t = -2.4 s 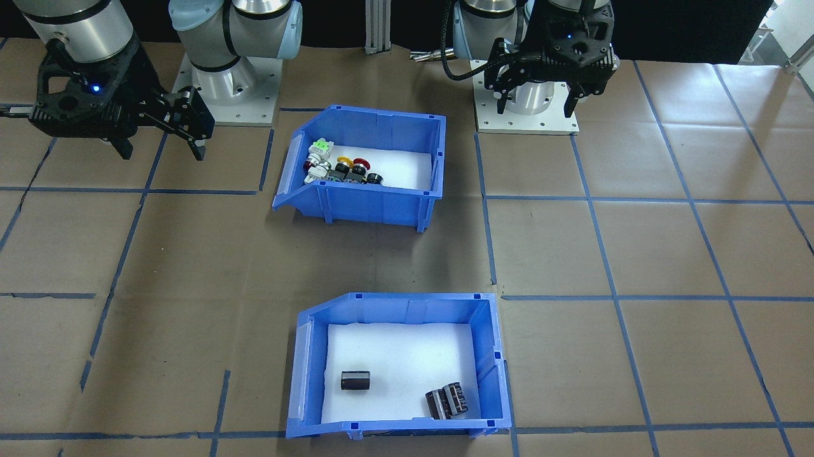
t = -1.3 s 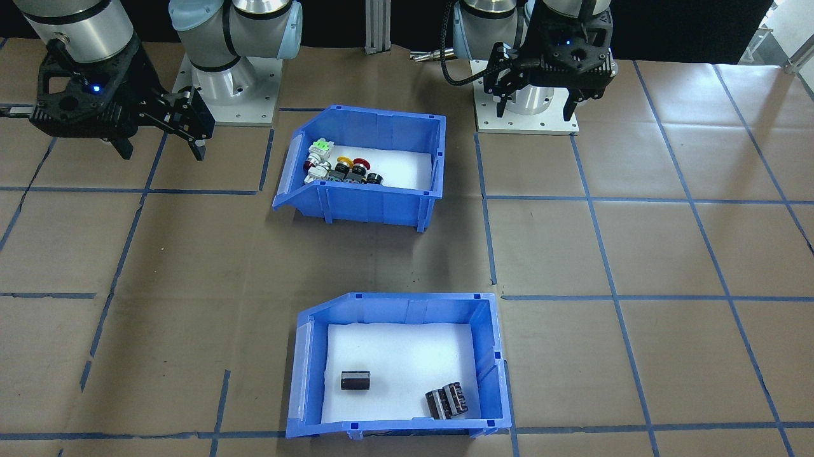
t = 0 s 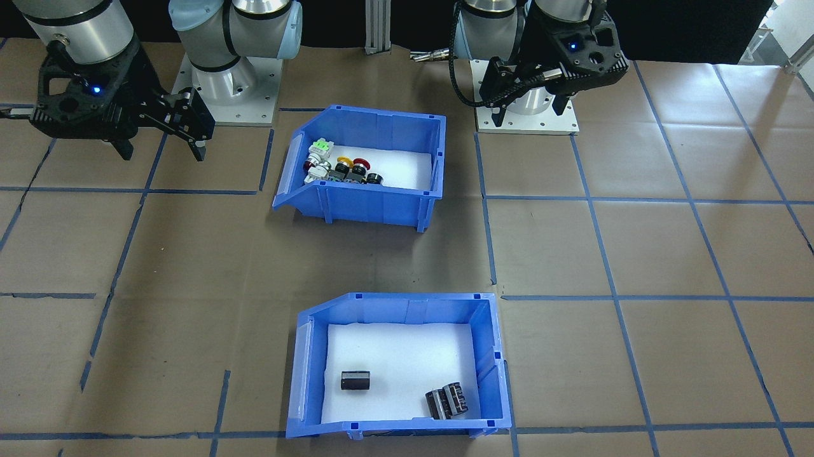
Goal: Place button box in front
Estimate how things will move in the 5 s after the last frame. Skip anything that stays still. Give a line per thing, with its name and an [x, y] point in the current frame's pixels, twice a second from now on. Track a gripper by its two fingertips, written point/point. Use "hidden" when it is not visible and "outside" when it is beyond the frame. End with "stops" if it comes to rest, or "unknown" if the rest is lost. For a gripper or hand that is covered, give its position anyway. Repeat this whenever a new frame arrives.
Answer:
blue bin with black capacitors: [399, 366] [399, 366] [399, 366] [399, 366] [399, 366] [399, 366] [399, 366] [399, 366] [399, 366] [381, 364] [352, 361]
left gripper: [127, 159]/[201, 160] [125, 165]/[199, 164] [139, 190]/[214, 182] [185, 254]/[264, 229] [256, 280]/[313, 253] [330, 302]/[362, 276] [403, 324]/[412, 299] [418, 329]/[423, 304] [424, 332]/[429, 306] [410, 328]/[415, 307] [385, 322]/[388, 306]
right gripper: [497, 124]/[558, 114] [473, 112]/[517, 96] [450, 101]/[478, 83] [431, 97]/[441, 79] [420, 101]/[426, 83] [409, 106]/[413, 87] [398, 111]/[400, 92] [393, 117]/[395, 98] [389, 122]/[391, 103] [389, 127]/[390, 111] [390, 131]/[392, 120]

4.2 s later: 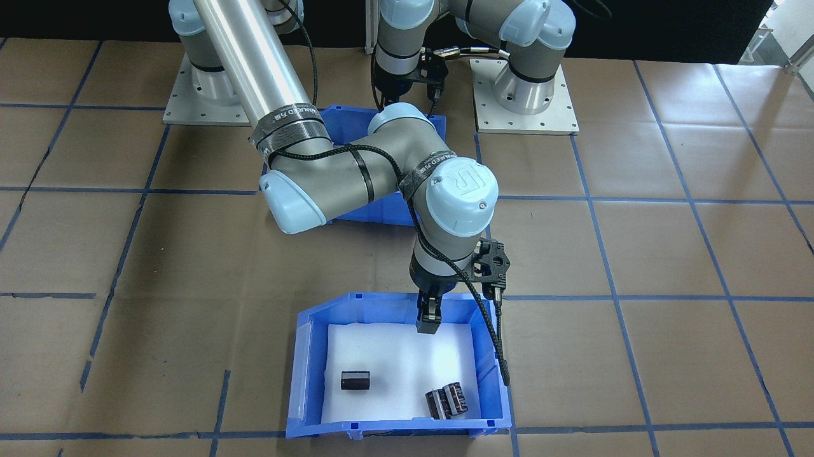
blue bin with push buttons: [362, 168] [362, 168] [362, 168] [382, 174] [424, 186] [465, 199] [444, 266] [411, 311] [376, 353] [355, 381] [357, 383]
blue bin with black capacitors: [399, 366] [370, 363] [341, 360] [280, 344] [185, 316] [91, 288] [96, 234] [101, 219] [106, 212] [110, 206] [118, 203]
left gripper: [426, 333]/[431, 307] [401, 326]/[405, 307] [375, 319]/[378, 306] [307, 301]/[311, 291] [194, 269]/[199, 262] [82, 238]/[88, 232] [107, 182]/[111, 176] [116, 168]/[120, 162] [122, 162]/[126, 156] [127, 157]/[131, 152] [135, 155]/[139, 150]
right gripper: [388, 124]/[389, 105] [389, 128]/[391, 114] [391, 132]/[392, 124] [407, 139]/[409, 133] [438, 148]/[441, 142] [470, 157]/[474, 151] [462, 221]/[466, 213] [432, 268]/[435, 260] [399, 312]/[402, 304] [377, 343]/[380, 334] [392, 333]/[404, 319]

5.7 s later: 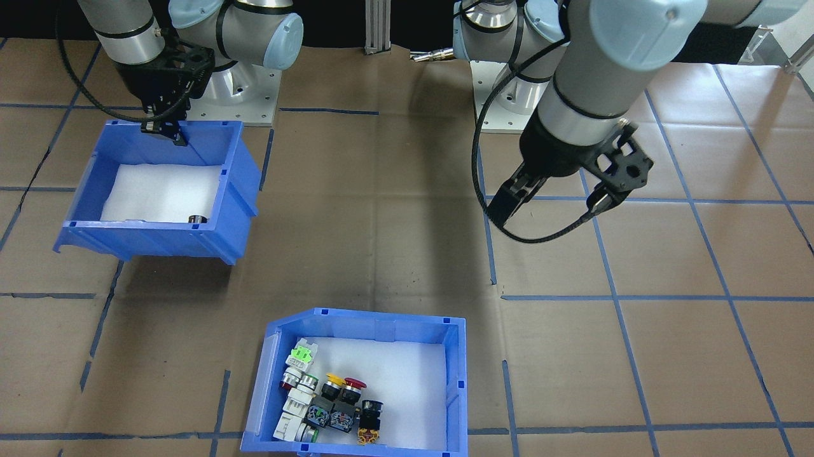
blue bin with black capacitors: [164, 192] [212, 191] [254, 193] [286, 202] [317, 210] [327, 210] [332, 208] stops
left gripper: [179, 145]/[182, 140] [230, 145]/[232, 140] [275, 149]/[276, 144] [308, 159]/[309, 154] [340, 169]/[341, 163] [351, 171]/[352, 164] [357, 170]/[358, 163] [352, 169]/[352, 160] [324, 165]/[318, 151] [274, 168]/[284, 155] [213, 174]/[249, 167]
right gripper: [496, 223]/[549, 203] [510, 151]/[571, 144] [521, 102]/[587, 105] [525, 102]/[591, 107] [528, 103]/[596, 110] [530, 103]/[597, 110] [530, 103]/[597, 110] [529, 102]/[596, 108] [523, 100]/[588, 105] [523, 106]/[587, 111] [526, 117]/[590, 122]

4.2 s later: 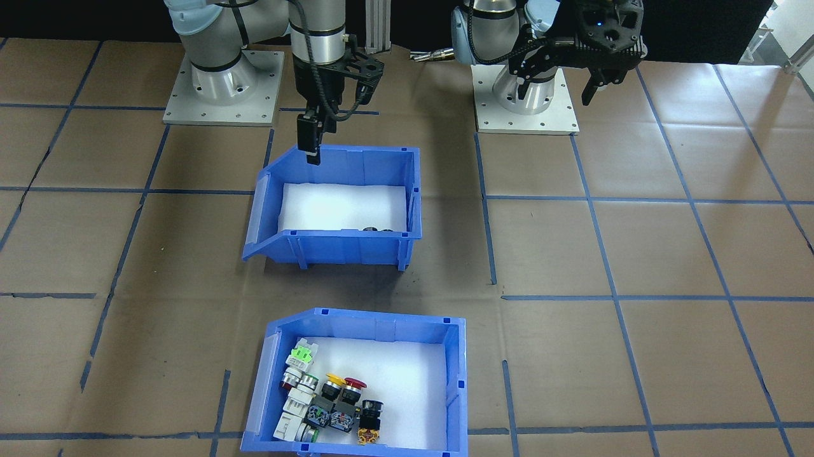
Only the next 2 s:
left gripper: [313, 164]/[305, 147] [252, 170]/[271, 160] [190, 176]/[236, 172] [129, 182]/[202, 184] [131, 182]/[204, 186]
right gripper: [521, 99]/[585, 104] [524, 110]/[588, 115] [526, 121]/[592, 126] [529, 131]/[595, 136] [529, 131]/[595, 136]

